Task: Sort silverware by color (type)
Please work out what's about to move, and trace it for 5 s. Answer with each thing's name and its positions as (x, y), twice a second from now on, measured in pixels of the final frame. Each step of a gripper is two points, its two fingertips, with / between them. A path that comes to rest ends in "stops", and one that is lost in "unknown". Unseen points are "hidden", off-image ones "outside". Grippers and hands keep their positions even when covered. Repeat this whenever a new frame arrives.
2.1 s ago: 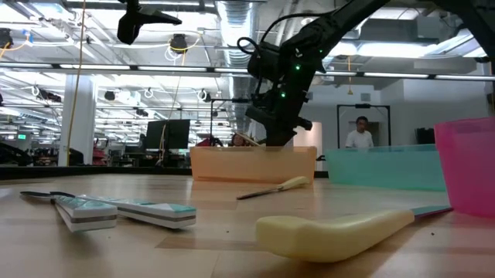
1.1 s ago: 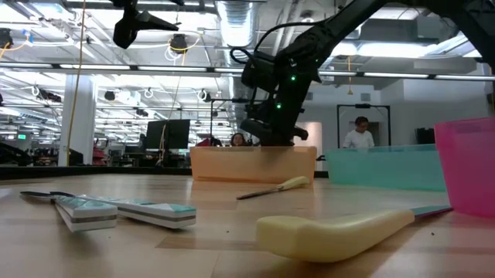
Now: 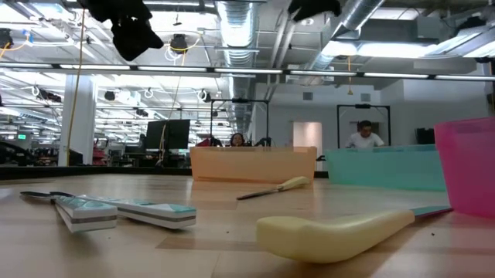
spoon with teal and white handle: (116, 208) (116, 208) (116, 208) (116, 208) (116, 208) (116, 208) (116, 208) (119, 206) (120, 203) (127, 159) (166, 70)
robot's left gripper: (160, 46)/(151, 22) (161, 68)/(135, 47) (188, 112)/(156, 96) (195, 139)/(150, 138) (176, 157)/(129, 164) (162, 195)/(111, 208) (159, 226)/(108, 243) (143, 236)/(133, 239) (156, 228)/(152, 229) (182, 170)/(180, 170) (243, 13)/(244, 11)
robot's right gripper: (291, 10)/(297, 18) outside outside outside outside outside outside outside outside outside outside

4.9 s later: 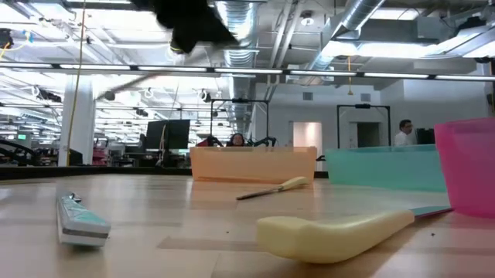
spoon with teal and white handle: (166, 70) hidden hidden hidden hidden hidden hidden hidden hidden (355, 55) (379, 110)
robot's left gripper: (237, 47)/(237, 46) outside outside outside outside outside outside outside outside outside outside
robot's right gripper: outside outside outside outside outside outside outside outside outside (351, 59)/(351, 59) (373, 117)/(373, 117)

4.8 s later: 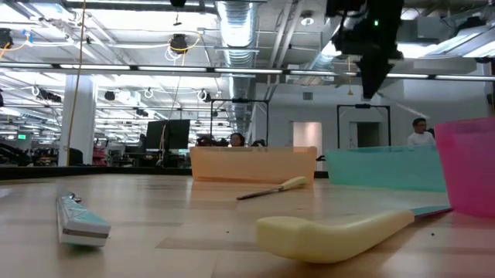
spoon with teal and white handle: (376, 93) (385, 127) hidden hidden hidden hidden hidden hidden hidden hidden hidden
robot's left gripper: outside outside outside outside outside outside (199, 34)/(199, 16) (252, 97)/(261, 86) (268, 150)/(283, 145) (288, 165)/(306, 168) (277, 199)/(291, 202)
robot's right gripper: (368, 98)/(368, 97) (381, 137)/(381, 137) (396, 156)/(396, 155) (414, 172)/(415, 172) (405, 173)/(408, 172) (382, 155)/(389, 154) (328, 45)/(333, 55) outside outside outside outside

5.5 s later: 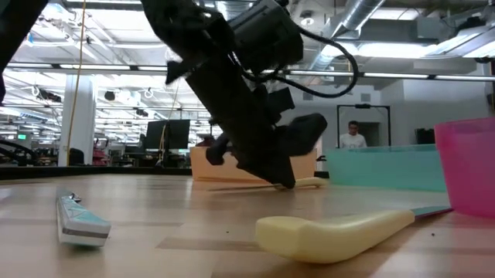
robot's left gripper: (282, 191)/(284, 191) (288, 58)/(290, 57) outside outside outside outside outside outside outside outside outside

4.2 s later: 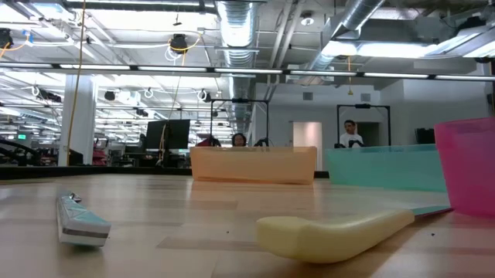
robot's left gripper: outside outside outside outside outside outside outside (181, 35)/(191, 25) (107, 129)/(123, 125) (45, 161)/(63, 162) (22, 160)/(31, 161)

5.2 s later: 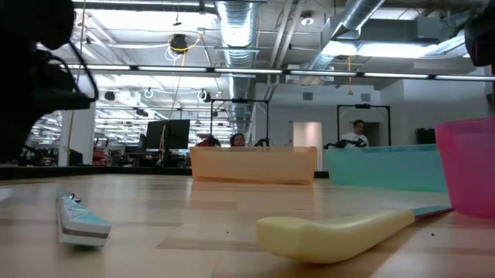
knife with teal and white handle: (80, 220) (80, 220) (91, 219) (99, 208) stops
flat wooden knife: (22, 182) (22, 182) (62, 192) (42, 193) (42, 193) (42, 193) (42, 193) (42, 193) (56, 192) (98, 176) (173, 138)
robot's left gripper: (15, 156)/(16, 156) outside (90, 176)/(90, 176) (209, 118)/(209, 118) (137, 93)/(130, 88) (116, 124)/(72, 125) (88, 170)/(39, 176) (61, 190)/(19, 195) (53, 193)/(50, 194) (116, 175)/(116, 175) (185, 135)/(185, 135)

